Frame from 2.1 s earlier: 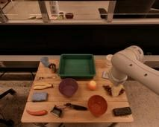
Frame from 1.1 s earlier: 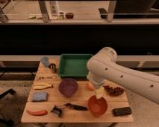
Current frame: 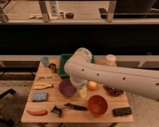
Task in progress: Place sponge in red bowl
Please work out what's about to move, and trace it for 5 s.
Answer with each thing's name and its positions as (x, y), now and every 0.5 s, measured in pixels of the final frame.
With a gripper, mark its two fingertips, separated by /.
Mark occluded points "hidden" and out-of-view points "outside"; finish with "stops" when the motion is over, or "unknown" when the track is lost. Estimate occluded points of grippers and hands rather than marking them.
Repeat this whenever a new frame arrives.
robot's right gripper: (83, 97)/(72, 80) (78, 96)/(66, 80) (71, 96)/(60, 81) (64, 96)/(53, 81) (60, 96)/(49, 81) (57, 95)/(46, 81) (52, 95)/(41, 81) (49, 96)/(39, 83) (47, 98)/(37, 85) (46, 100)/(36, 87) (45, 101)/(35, 88)

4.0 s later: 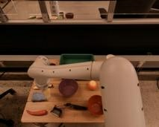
blue sponge: (40, 97) (39, 97) (39, 97) (39, 97) (37, 95) (35, 94) (34, 94) stops
robot's right gripper: (47, 98)/(37, 85) (46, 100)/(36, 87) (45, 101)/(35, 88) (44, 101)/(35, 90) (42, 100)/(37, 93) (43, 102)/(35, 92) (41, 99)/(35, 92) (42, 102)/(32, 89) (42, 102)/(31, 90) (40, 101)/(30, 90) (41, 101)/(31, 90)

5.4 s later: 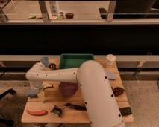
blue sponge: (33, 93) (34, 95) (34, 95) (42, 93) (58, 93) (73, 89) (76, 89) (83, 97) (92, 104) (94, 105) (94, 104)
purple bowl: (68, 87) (68, 87) (68, 87) (68, 87) (72, 87) stops
red bowl: (97, 105) (97, 105) (97, 105) (97, 105) (97, 105) (97, 105) (97, 105) (97, 105) (101, 105) (103, 106) (104, 106)
robot's right gripper: (40, 100)/(32, 90) (38, 98)/(33, 93) (38, 97)/(34, 91) (46, 93)/(44, 90) (63, 93)/(61, 89) (78, 90)/(77, 88) (83, 90)/(82, 87) (86, 98)/(85, 96) (97, 106)/(97, 105) (99, 107)/(99, 104) (98, 106)/(98, 105)

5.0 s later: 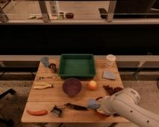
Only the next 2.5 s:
blue sponge: (94, 104) (96, 104) (100, 105) stops
robot's right gripper: (98, 106)/(98, 105) (100, 106)/(100, 104) (105, 108)/(105, 106) (103, 107)/(103, 105) (105, 106)/(105, 104) (103, 112)/(102, 97)

